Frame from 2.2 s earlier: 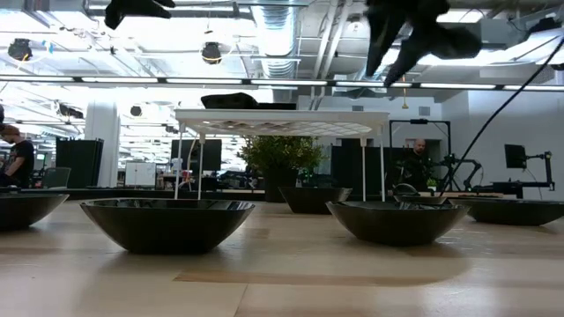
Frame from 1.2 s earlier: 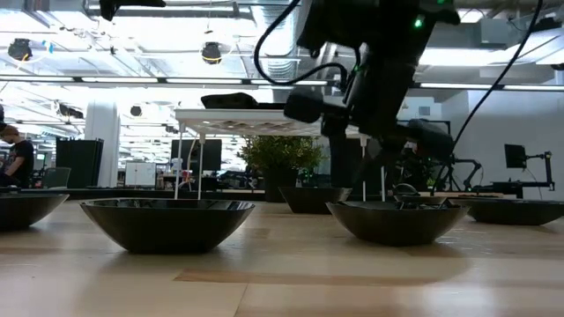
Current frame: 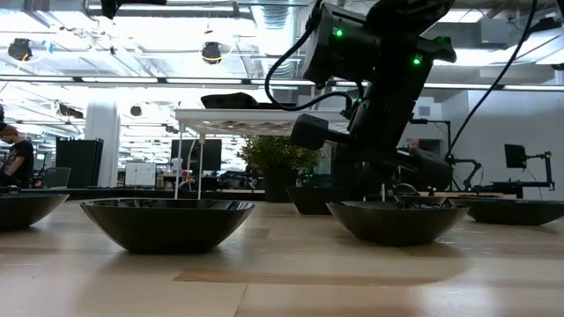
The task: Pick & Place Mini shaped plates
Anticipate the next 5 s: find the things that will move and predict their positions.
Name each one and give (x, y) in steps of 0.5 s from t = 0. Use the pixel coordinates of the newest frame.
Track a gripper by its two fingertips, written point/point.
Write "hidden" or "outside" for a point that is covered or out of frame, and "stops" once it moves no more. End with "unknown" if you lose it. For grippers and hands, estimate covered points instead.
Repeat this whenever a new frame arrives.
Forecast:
square black mini dish: (321, 201) (310, 113) (314, 60) (317, 14) (318, 7) (318, 4) (308, 2) (290, 1) (276, 0) (267, 0) (253, 4)
robot's left gripper: (170, 37)/(172, 29) (172, 31)/(172, 21) (207, 25)/(206, 5) (253, 25)/(255, 7) (276, 26)/(280, 11) (285, 34)/(292, 19) (282, 40)/(289, 26) (285, 34)/(287, 29) (278, 21)/(278, 20) (272, 27)/(272, 26) (248, 37)/(249, 35)
robot's right gripper: (338, 212)/(339, 212) (331, 131)/(331, 132) (321, 35)/(321, 35) (335, 11)/(335, 11) outside outside outside outside outside outside outside

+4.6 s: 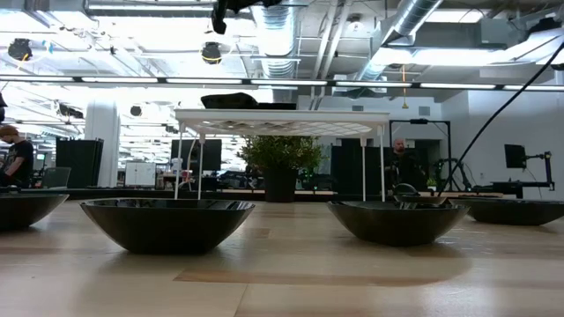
square black mini dish: (265, 0) (249, 5) (244, 21) (243, 40) (237, 55) (230, 68) (229, 75) (231, 78) (233, 85) stops
robot's left gripper: (270, 24)/(270, 23) (244, 47)/(245, 45) (239, 64)/(240, 63) (249, 79)/(249, 77) (231, 107)/(232, 105) (226, 113)/(227, 111) (226, 121)/(227, 119) (226, 122)/(227, 120) (225, 128)/(229, 122) (226, 127)/(230, 121) (231, 126)/(234, 120)
robot's right gripper: outside outside (361, 1)/outside (384, 35)/(397, 40) (391, 47)/(403, 50) stops

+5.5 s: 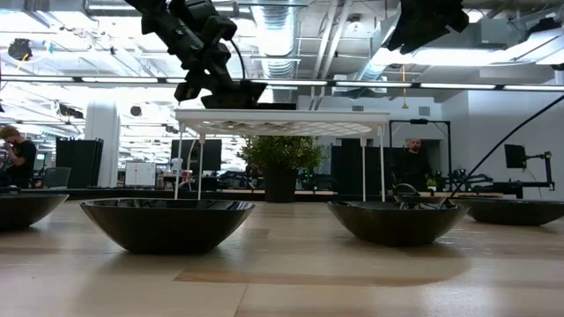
robot's left gripper: (231, 126)/(234, 120) (228, 121)/(231, 116) (223, 107)/(226, 102) (220, 100)/(222, 94) (199, 55)/(202, 49) (190, 32)/(192, 23) (130, 103)/(137, 94) outside/(16, 149) outside outside outside
robot's right gripper: (390, 47)/(401, 50) (389, 46)/(401, 50) (389, 47)/(401, 50) (393, 50)/(404, 53) (397, 55)/(408, 59) (431, 67)/(441, 74) (450, 57)/(457, 64) (449, 57)/(456, 64) stops

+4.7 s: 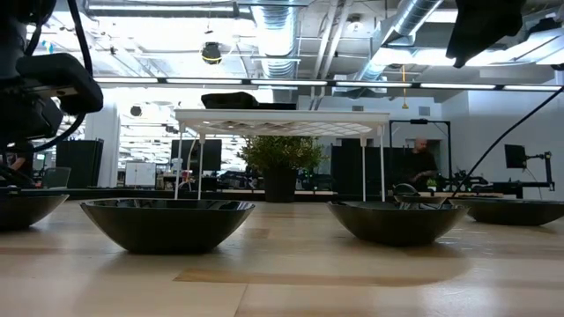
rounded black mini dish: (11, 211) (15, 212) (86, 157) (173, 89) (239, 41) (261, 37) (263, 45) (264, 43) (266, 40) (291, 50) (316, 61)
robot's left gripper: outside outside outside (147, 142)/(148, 142) (221, 89)/(221, 89) (243, 92)/(243, 92) (243, 93)/(243, 93) (243, 92)/(243, 92) (245, 88)/(245, 88) (246, 84)/(248, 79) (238, 82)/(245, 59)
robot's right gripper: (448, 56)/(455, 63) (445, 54)/(453, 62) (445, 54)/(452, 62) (414, 36)/(423, 50) (365, 11)/(373, 26) (314, 15)/(324, 28) (284, 7)/(295, 22) (268, 22)/(280, 32) (274, 24)/(275, 25) (276, 26)/(277, 26) (296, 34)/(296, 34)

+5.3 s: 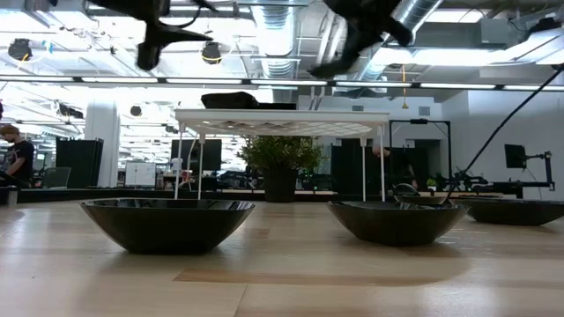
rounded black mini dish: (331, 68) (336, 80) (339, 97) (339, 108) stops
robot's left gripper: (216, 75)/(220, 52) (199, 74)/(203, 53) stops
robot's right gripper: (339, 59)/(339, 59) (354, 84)/(354, 84) (350, 101)/(350, 101) (352, 116)/(353, 116) (351, 116)/(352, 116) (347, 114)/(358, 115) (386, 87)/(399, 85) (431, 121)/(445, 120) (444, 177)/(459, 178) (430, 202)/(444, 206) (431, 207)/(443, 210)

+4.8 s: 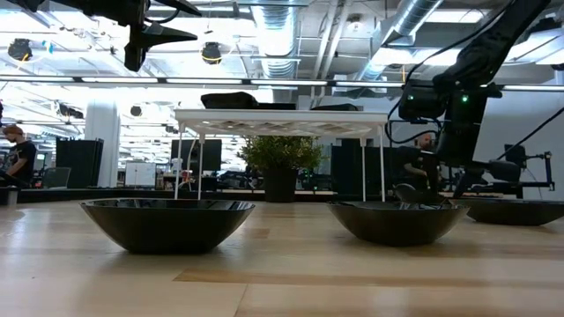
rounded black mini dish: (420, 200) (417, 188) (414, 176) (394, 144) (362, 100) (336, 72) (332, 98) (335, 107) stops
robot's right gripper: (430, 208)/(444, 212) (433, 207)/(438, 208) (429, 184)/(430, 184) (416, 120)/(416, 120) (365, 50)/(365, 50) (341, 77)/(341, 77) (337, 106)/(337, 107) (341, 114)/(341, 114) (340, 112)/(344, 116) (391, 59)/(396, 65) (505, 64)/(516, 68)

